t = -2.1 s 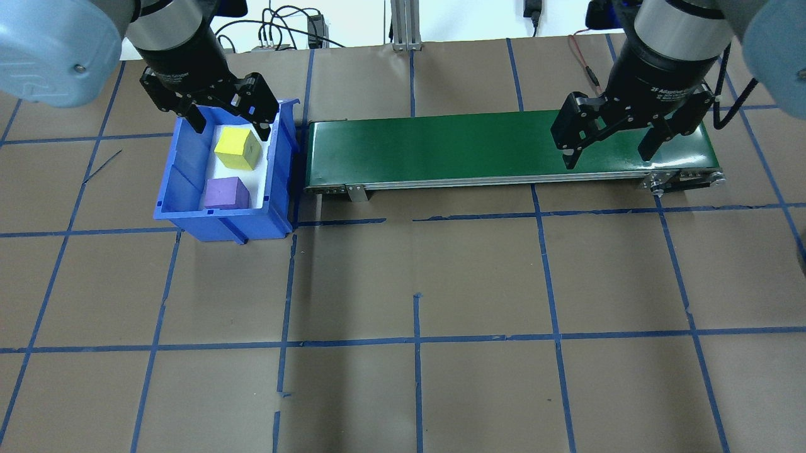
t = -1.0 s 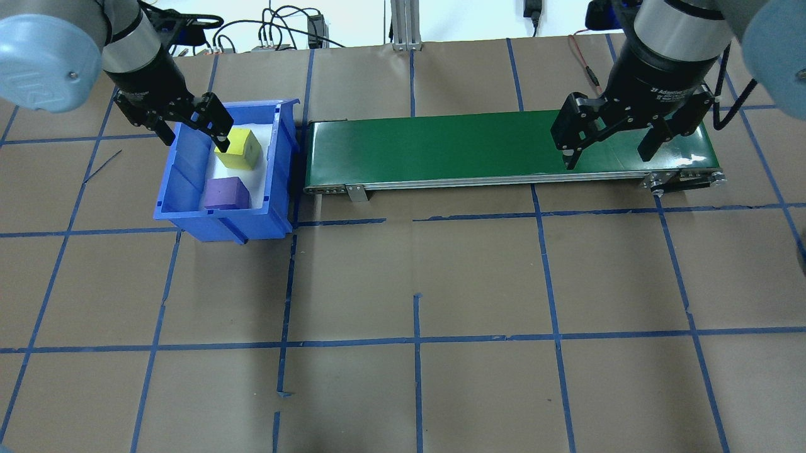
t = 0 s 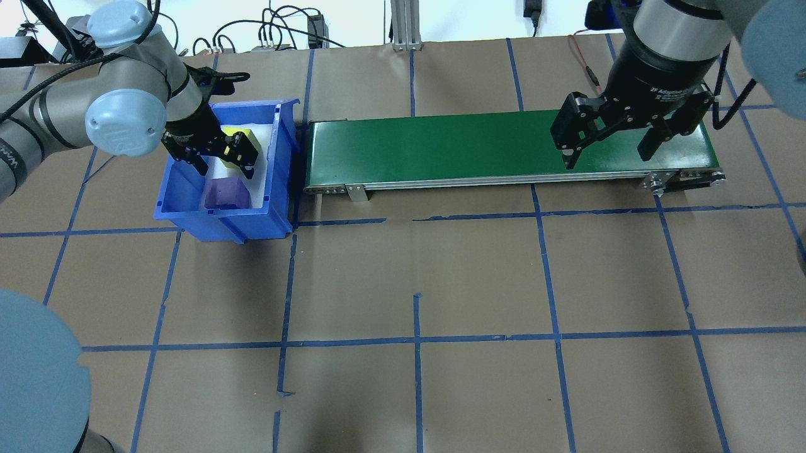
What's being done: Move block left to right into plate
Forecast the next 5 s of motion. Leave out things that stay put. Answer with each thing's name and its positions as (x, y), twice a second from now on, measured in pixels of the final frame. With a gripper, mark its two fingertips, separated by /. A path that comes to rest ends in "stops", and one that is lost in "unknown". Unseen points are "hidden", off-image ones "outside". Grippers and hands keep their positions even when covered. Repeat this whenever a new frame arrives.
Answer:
purple block: (227, 195) (227, 195) (227, 195) (227, 195) (227, 195) (227, 195) (227, 194) (228, 191) (222, 143) (250, 97) (295, 101)
robot's left gripper: (206, 172)/(249, 176) (206, 178)/(251, 179) (199, 175)/(244, 176) (200, 182)/(244, 184) (202, 187)/(246, 189) (204, 192)/(247, 193) (223, 202)/(238, 202) (229, 196)/(229, 196) (211, 148)/(212, 149) (245, 91)/(246, 91) (316, 98)/(319, 98)

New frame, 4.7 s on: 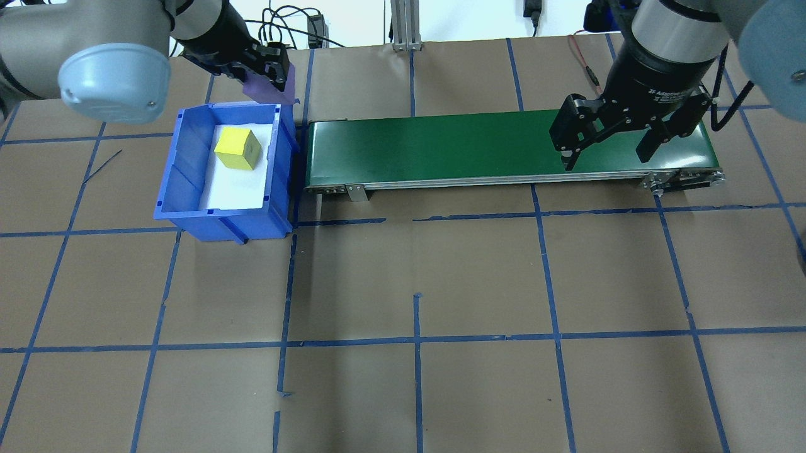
purple block: (270, 83) (307, 110) (336, 131) (346, 139) (361, 139) (377, 138) (393, 138) (407, 137) (424, 136) (440, 136) (456, 135)
yellow block: (238, 148) (238, 148) (238, 148) (238, 148) (238, 148) (238, 148) (238, 148) (238, 148) (238, 148) (240, 150) (236, 131)
robot's left gripper: (270, 86)/(272, 86) (325, 112)/(330, 112) (311, 130)/(354, 131) (309, 120)/(355, 120) (267, 90)/(316, 88) (200, 93)/(247, 87) (205, 107)/(248, 107) (216, 118)/(254, 125) (223, 137)/(259, 145) (243, 150)/(248, 152) (234, 126)/(237, 126)

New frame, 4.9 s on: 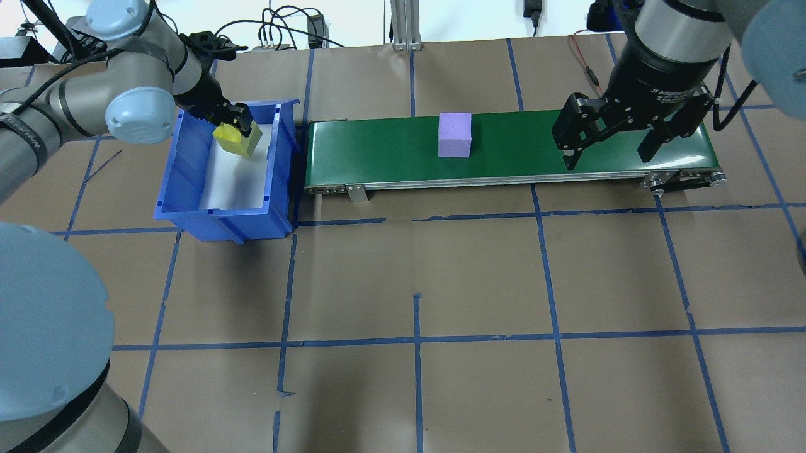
purple block: (455, 135) (470, 135) (487, 134) (503, 132) (520, 132) (537, 131) (553, 130) (570, 130) (587, 129) (605, 128) (622, 127)
yellow block: (237, 136) (232, 87) (288, 97) (324, 118) (344, 127) (362, 130) (377, 130) (394, 129) (410, 128) (427, 128) (443, 127)
robot's left gripper: (236, 130)/(239, 131) (226, 77)/(229, 78) (285, 84)/(288, 85) (303, 110)/(345, 112) (304, 112)/(347, 115) (262, 100)/(313, 104) (207, 134)/(268, 143) (202, 149)/(263, 159) stops
robot's right gripper: (569, 164)/(639, 158) (569, 164)/(639, 158) (573, 159)/(643, 153) (621, 138)/(688, 139) (649, 111)/(706, 114) (650, 117)/(698, 122) (639, 115)/(682, 121) (640, 109)/(681, 118) (635, 107)/(675, 116) stops

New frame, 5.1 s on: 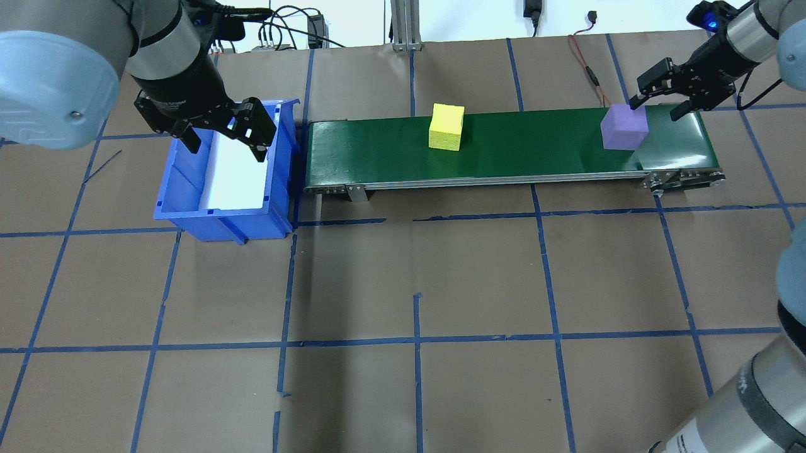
purple block: (625, 127) (641, 127) (659, 127) (717, 129) hidden hidden hidden hidden hidden hidden hidden
yellow block: (446, 127) (463, 126) (478, 126) (495, 125) (513, 124) (530, 122) (547, 122) (565, 121) (583, 121) (600, 120) (619, 118)
robot's left gripper: (199, 148)/(261, 157) (193, 147)/(255, 155) (184, 146)/(246, 152) (184, 146)/(247, 153) (183, 146)/(245, 152) (182, 140)/(245, 147) (189, 144)/(252, 150) (186, 143)/(248, 150) (185, 144)/(249, 151) (183, 142)/(247, 150) (188, 148)/(251, 155)
robot's right gripper: (631, 107)/(669, 118) (627, 107)/(665, 118) (652, 124)/(664, 126) (696, 123)/(707, 123) outside outside outside outside (747, 124)/(796, 122) (679, 94)/(722, 106) (654, 87)/(695, 105)

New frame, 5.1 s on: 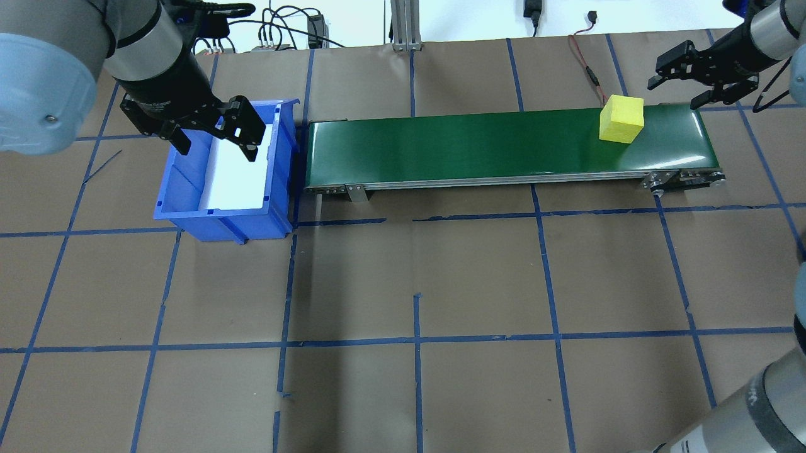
yellow block: (622, 118) (639, 118) (655, 118) (694, 119) (783, 179) hidden hidden hidden hidden hidden hidden
robot's right gripper: (650, 87)/(691, 105) (635, 90)/(674, 108) (640, 108)/(654, 114) (677, 116)/(689, 116) (776, 159)/(790, 157) outside outside outside outside outside (670, 163)/(738, 166)

